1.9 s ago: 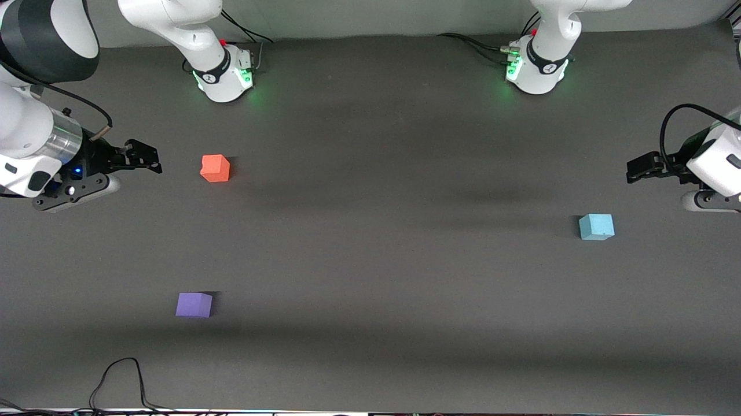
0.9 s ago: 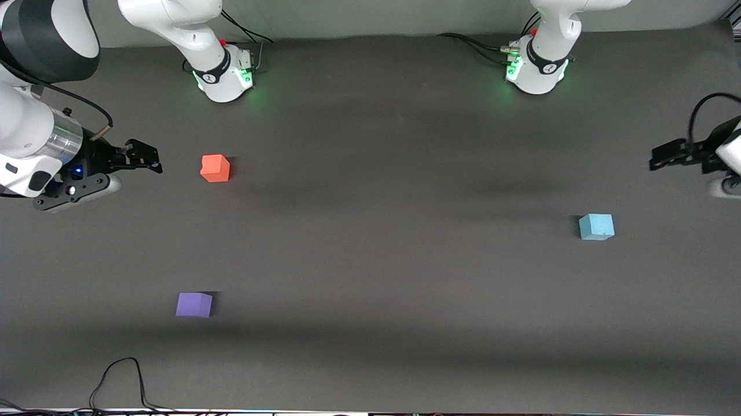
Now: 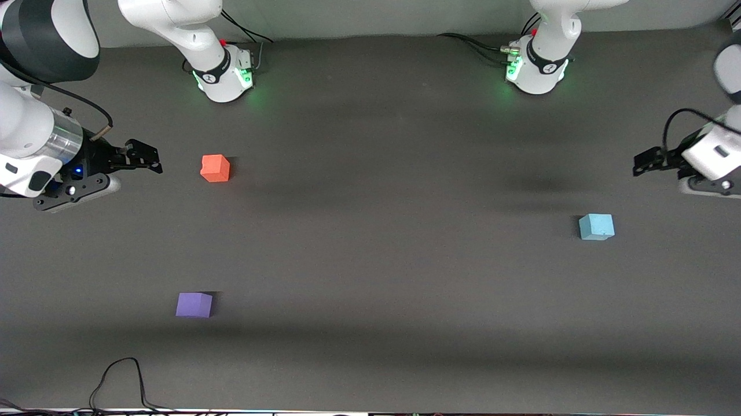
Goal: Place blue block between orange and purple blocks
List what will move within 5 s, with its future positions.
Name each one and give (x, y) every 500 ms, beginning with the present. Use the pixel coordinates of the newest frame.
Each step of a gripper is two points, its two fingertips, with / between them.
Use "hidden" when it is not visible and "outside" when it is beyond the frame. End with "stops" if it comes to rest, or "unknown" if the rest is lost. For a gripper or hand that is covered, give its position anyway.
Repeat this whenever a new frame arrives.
light blue block: (596, 226) (596, 226) (596, 226) (596, 226) (604, 229) (593, 229) (535, 218) (419, 199) (358, 204) (349, 210) (348, 210)
robot's left gripper: (637, 173)/(678, 176) (601, 202)/(637, 205) (588, 220)/(622, 224) (582, 223)/(613, 226) (587, 226)/(607, 228) (618, 223)/(642, 225) (522, 219)/(548, 217) (389, 202)/(412, 198) (343, 201)/(362, 199) (338, 208)/(357, 206) (333, 208)/(363, 205)
robot's right gripper: (120, 184)/(159, 170) (120, 184)/(159, 170) (120, 184)/(159, 170) (121, 185)/(160, 170) (116, 189)/(156, 175) (106, 191)/(148, 177) (95, 191)/(138, 180) (78, 194)/(122, 186) (80, 192)/(124, 185) stops

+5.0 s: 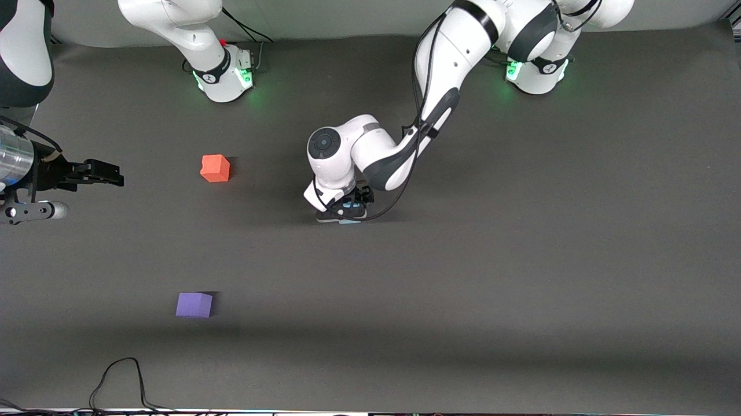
light blue block: (348, 210) (348, 210) (348, 210) (348, 210) (348, 210) (348, 210) (348, 210) (348, 212) (346, 215) (330, 214) (313, 213)
robot's left gripper: (333, 208)/(363, 205) (367, 209)/(404, 203) (500, 199)/(540, 193) (599, 191)/(639, 187) (622, 175)/(667, 172) (620, 176)/(665, 173) (628, 173)/(675, 169) stops
robot's right gripper: (78, 187)/(121, 182) (89, 183)/(132, 180) (196, 176)/(238, 176) (291, 162)/(331, 164) (319, 178)/(354, 180) (326, 195)/(357, 197) (329, 200)/(358, 203) (330, 205)/(360, 207) (329, 205)/(357, 208) (335, 215)/(354, 217) (304, 202)/(326, 204)

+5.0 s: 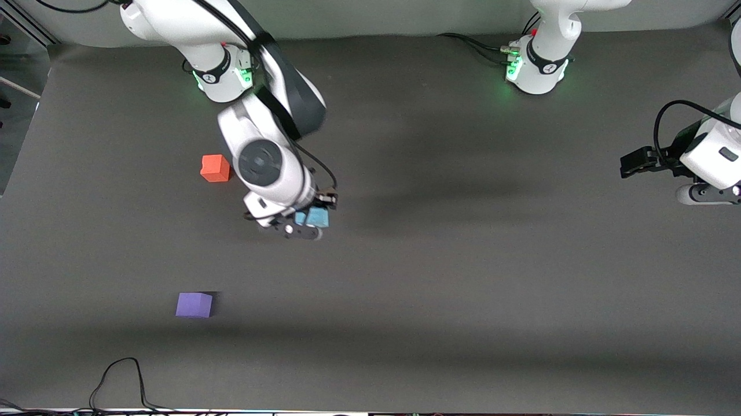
light blue block: (313, 213) (240, 203) (168, 193) (168, 209) (187, 225) (195, 235) (199, 236) stops
robot's right gripper: (303, 201)/(325, 204) (239, 171)/(263, 173) (156, 179)/(179, 179) (162, 202)/(182, 202) (184, 219)/(202, 219) (190, 229)/(207, 230) (193, 230)/(211, 231) (197, 230)/(215, 231) (184, 231)/(212, 233) (128, 224)/(159, 224) (105, 206)/(143, 205)

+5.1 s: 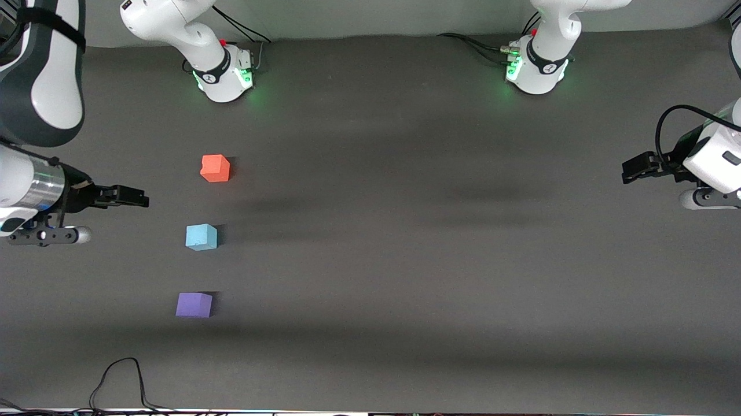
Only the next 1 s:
robot's right gripper: (109, 204)/(147, 202) (101, 196)/(138, 195) (100, 173)/(136, 169)

